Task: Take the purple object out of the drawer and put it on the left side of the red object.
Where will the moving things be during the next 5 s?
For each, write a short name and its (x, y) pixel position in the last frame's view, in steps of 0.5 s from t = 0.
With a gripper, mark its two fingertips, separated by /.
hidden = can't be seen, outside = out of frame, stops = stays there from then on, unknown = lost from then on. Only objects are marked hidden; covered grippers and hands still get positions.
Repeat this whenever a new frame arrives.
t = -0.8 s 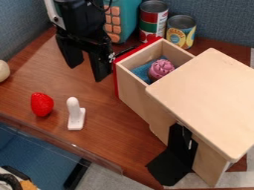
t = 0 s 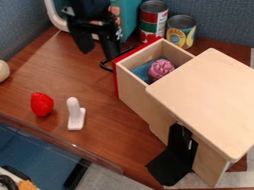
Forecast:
purple cupcake with pink frosting: (161, 71) (161, 71) (161, 71) (161, 71) (161, 71) (160, 70) (161, 69) (143, 53) (117, 47) (77, 58) (29, 75)
black robot gripper: (87, 52)/(113, 60) (116, 53)/(142, 60) (130, 60)/(156, 68) (142, 65)/(168, 74) (143, 65)/(170, 74) (148, 69)/(174, 74) (151, 71)/(176, 73) (130, 54)/(154, 55) (103, 48)/(126, 46) (63, 59)/(85, 58) (17, 75)/(34, 74)

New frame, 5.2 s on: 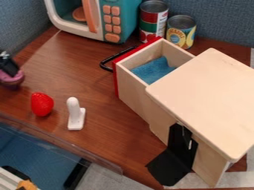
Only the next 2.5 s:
purple cupcake with pink frosting: (11, 78) (2, 77) (0, 81) (7, 82) (14, 83) (20, 83)
cream-colored ball: hidden (21, 58) (36, 52) (38, 51) (40, 51) (41, 50)
black robot gripper: (0, 77)/(13, 76) outside outside outside outside (0, 63)/(16, 62)

